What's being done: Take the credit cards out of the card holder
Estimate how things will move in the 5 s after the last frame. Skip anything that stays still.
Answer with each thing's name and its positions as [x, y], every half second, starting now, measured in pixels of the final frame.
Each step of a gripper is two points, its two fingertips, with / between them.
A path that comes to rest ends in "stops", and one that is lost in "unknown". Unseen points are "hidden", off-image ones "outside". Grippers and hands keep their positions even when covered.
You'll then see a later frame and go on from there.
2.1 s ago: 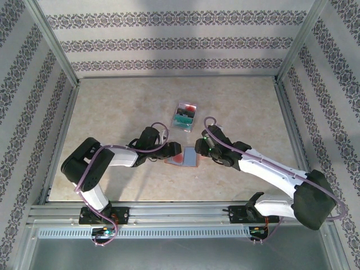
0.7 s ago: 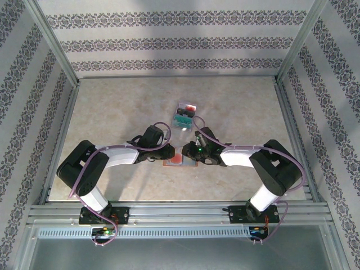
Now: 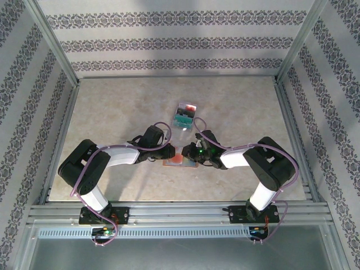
orange card holder: [181, 156] [181, 156] [183, 156] [185, 156] [186, 155] [187, 155] [188, 154] [188, 154] [188, 154] [187, 154] [184, 154]
red and white card: [177, 156] [179, 156] [181, 155] [183, 155] [185, 154] [186, 154] [187, 154] [187, 154] [187, 154] [186, 154] [190, 154]
robot's right gripper: [180, 152]/[181, 153] [184, 152]/[184, 152] [186, 151]/[186, 151] [186, 150]/[186, 150] [187, 149]/[187, 149] [189, 148]/[190, 149] [191, 148]/[192, 149] [190, 148]/[192, 150] [188, 151]/[190, 152] [191, 151]/[191, 151] [193, 151]/[193, 151]

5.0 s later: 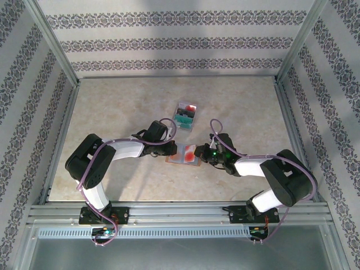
red and white card: [190, 154] [190, 153] [195, 146] [195, 137] [190, 117] [186, 101] [184, 102] [185, 105] stops
robot's left gripper: [177, 149]/[177, 149] [173, 146]/[178, 146] [164, 140]/[180, 140] [150, 134]/[167, 133] [146, 130]/[163, 128] [144, 129]/[161, 127] [144, 129]/[160, 126] stops
robot's right gripper: [193, 151]/[193, 151] [193, 150]/[193, 150] [197, 143]/[197, 143] [198, 133]/[198, 133] [192, 109]/[192, 109] [186, 95]/[187, 95] [184, 98]/[184, 98] [185, 99]/[185, 99] [187, 100]/[187, 100] [187, 103]/[187, 102] [186, 104]/[189, 100]

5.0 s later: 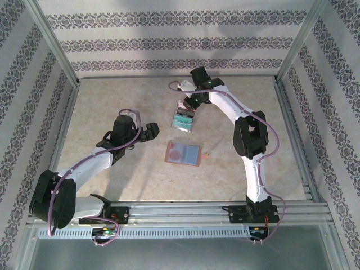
orange card holder: [183, 154] [183, 154] [183, 154] [183, 154] [183, 154] [184, 153] [188, 153] stops
red and white card: [175, 153] [175, 153] [175, 153] [175, 153] [175, 153] [177, 154] [181, 155] [185, 157] stops
robot's left gripper: [141, 128]/[157, 125] [138, 128]/[154, 124] [134, 131]/[150, 127] [126, 132]/[142, 126] [124, 132]/[141, 126] [125, 133]/[141, 127] [127, 133]/[142, 128] [143, 141]/[157, 139] [154, 143]/[165, 143] [154, 144]/[170, 143] [150, 143]/[167, 142]
robot's right gripper: [186, 104]/[189, 100] [190, 105]/[195, 103] [176, 138]/[192, 134] [169, 149]/[188, 144] [170, 154]/[189, 149] [173, 155]/[183, 152] [183, 157]/[192, 155] [194, 156]/[203, 154] [207, 146]/[215, 147] [182, 157]/[193, 153] [183, 160]/[192, 157]

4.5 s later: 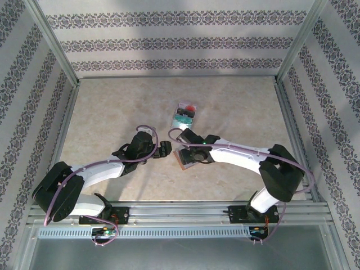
orange card holder: [191, 153] [190, 153] [190, 153] [187, 153] [181, 155] stops
red and white card: [185, 157] [184, 157] [183, 157] [181, 157] [174, 158] stops
robot's left gripper: [155, 144]/[170, 144] [150, 143]/[167, 142] [149, 143]/[166, 141] [147, 142]/[165, 140] [157, 144]/[167, 145] [168, 150]/[175, 151] [170, 148]/[177, 148] [171, 147]/[177, 147] [171, 151]/[174, 150] stops
robot's right gripper: [183, 156]/[194, 153] [182, 160]/[192, 157] [185, 158]/[189, 156] [184, 158]/[185, 157] [176, 157]/[177, 157] [182, 154]/[184, 154] [193, 152]/[199, 152] [195, 145]/[203, 145] [181, 149]/[186, 150] [175, 151]/[180, 152] [176, 153]/[180, 154]

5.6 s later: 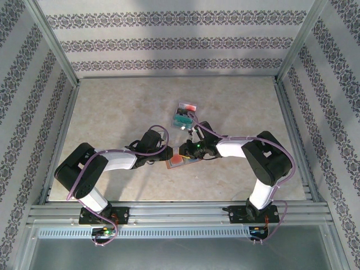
red and white card: [176, 156] [176, 156] [176, 156] [177, 155] [178, 154] [179, 154] [177, 152] [176, 150] [177, 149] stops
robot's left gripper: [171, 151]/[174, 151] [171, 151]/[174, 151] [171, 151]/[173, 151] [170, 150]/[174, 150] [170, 150]/[172, 150] [169, 150]/[170, 150] [170, 145]/[170, 145] [166, 143]/[168, 143] [171, 147]/[173, 147] stops
robot's right gripper: [177, 153]/[180, 154] [177, 151]/[179, 152] [178, 152]/[179, 152] [180, 151]/[181, 151] [181, 150]/[181, 151] [182, 150]/[183, 151] [181, 150]/[181, 150] stops

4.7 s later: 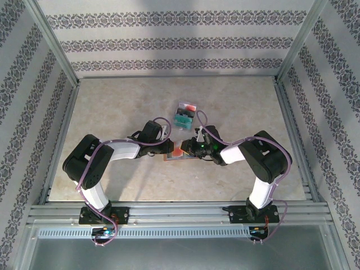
red and white card: [177, 149] [181, 150] [185, 147] [186, 130] [187, 116] [188, 108] [187, 106] [187, 106] [187, 107] [187, 107] hidden
robot's left gripper: [174, 146]/[175, 146] [173, 147]/[174, 147] [169, 147]/[174, 147] [162, 144]/[172, 145] [153, 138]/[170, 138] [147, 136]/[164, 135] [140, 135]/[157, 133] [138, 134]/[155, 132] [137, 134]/[155, 132] [137, 136]/[154, 133] [131, 137]/[148, 132]
robot's right gripper: [178, 147]/[179, 148] [183, 148]/[183, 148] [188, 148]/[188, 149] [189, 130]/[189, 130] [188, 112]/[189, 112] [187, 104]/[187, 104] [187, 101]/[187, 101] [187, 102]/[187, 102] [187, 104]/[188, 103] [186, 102]/[189, 98] [173, 127]/[180, 123]

